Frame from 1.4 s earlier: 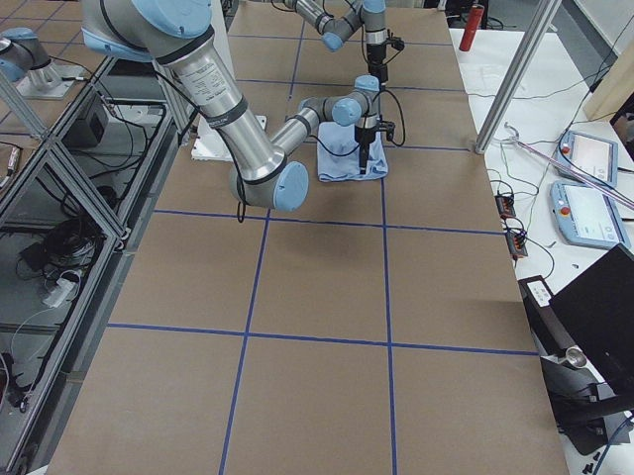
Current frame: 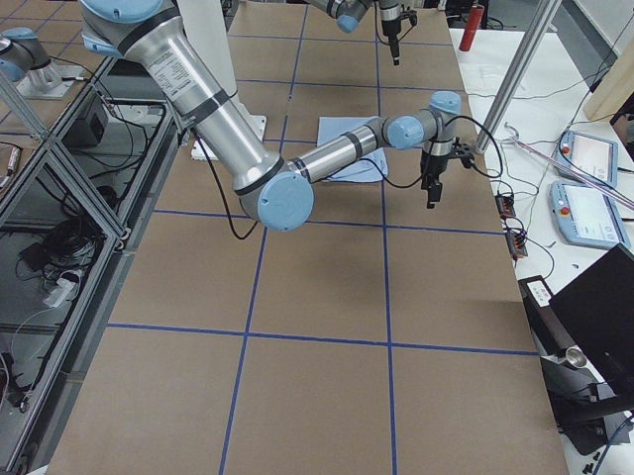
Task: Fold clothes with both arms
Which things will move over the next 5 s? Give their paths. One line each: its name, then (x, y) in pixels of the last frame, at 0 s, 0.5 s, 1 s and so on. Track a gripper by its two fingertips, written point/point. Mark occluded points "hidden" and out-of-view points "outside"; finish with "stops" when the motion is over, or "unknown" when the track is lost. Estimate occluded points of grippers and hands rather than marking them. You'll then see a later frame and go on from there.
robot's left gripper: (390, 64)/(393, 72) (404, 17)/(401, 28) outside/(385, 2) outside/(374, 1) outside outside/(362, 1) stops
robot's right gripper: (418, 186)/(423, 203) (429, 233)/(439, 258) (390, 288)/(398, 322) (372, 303)/(379, 339) (360, 305)/(359, 340) (364, 303)/(361, 339) (370, 297)/(367, 332) stops

